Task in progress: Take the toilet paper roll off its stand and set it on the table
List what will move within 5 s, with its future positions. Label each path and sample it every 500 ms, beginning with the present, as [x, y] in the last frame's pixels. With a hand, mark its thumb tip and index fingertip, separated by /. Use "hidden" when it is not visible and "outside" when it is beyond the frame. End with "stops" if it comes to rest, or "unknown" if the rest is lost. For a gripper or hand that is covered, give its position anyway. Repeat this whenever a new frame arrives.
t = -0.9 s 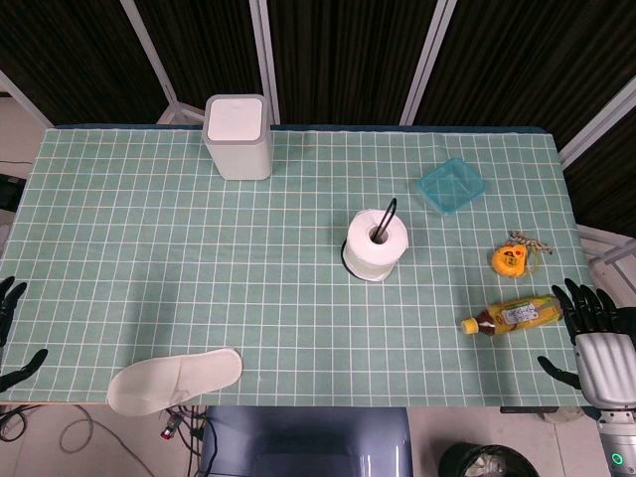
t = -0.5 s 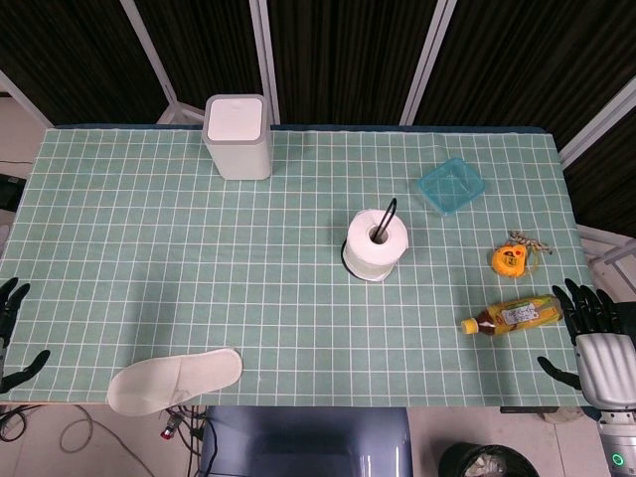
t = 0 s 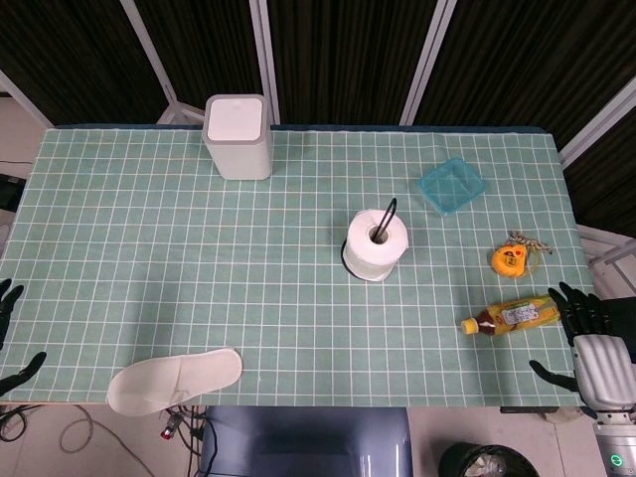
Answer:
white toilet paper roll: [376, 244] [376, 244] [376, 244] [373, 244] [365, 241] [364, 238] [370, 221] [411, 188] [482, 191] [474, 269] [401, 327]
black wire roll stand: [371, 242] [371, 242] [371, 242] [369, 242] [363, 239] stops
left robot hand: [44, 354]/[22, 286] [44, 353]/[22, 286] [44, 352]/[22, 285] [41, 351]/[19, 284] [38, 349]/[15, 283] [35, 350]/[11, 282] [33, 350]/[8, 282] [35, 350]/[9, 283] [34, 350]/[7, 283] stops
right robot hand: [531, 362]/[550, 289] [472, 331]/[492, 260] [414, 302]/[438, 237] [374, 283]/[402, 227] [360, 270]/[388, 216] [355, 260]/[386, 216] [361, 245]/[396, 201] [402, 223]/[447, 167] [468, 229]/[522, 180] [467, 305]/[508, 251] [405, 362]/[426, 301]

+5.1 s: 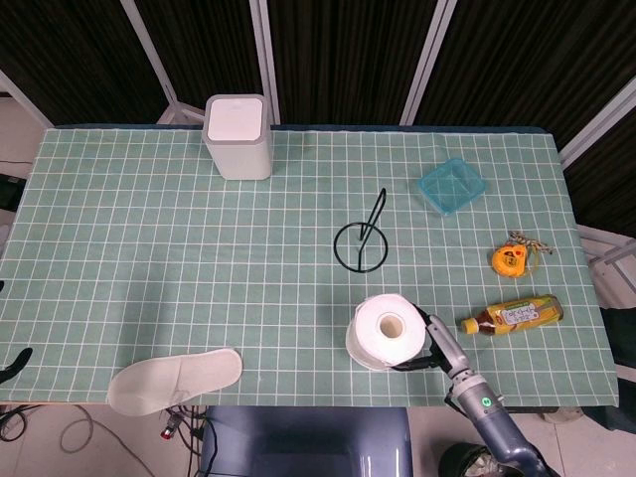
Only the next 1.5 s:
white toilet paper roll: [386, 332] [358, 308] [351, 312] [351, 312]
right robot hand: [392, 367]/[408, 305] [361, 342]/[376, 283] [350, 345]/[363, 278] [452, 346]/[467, 268]

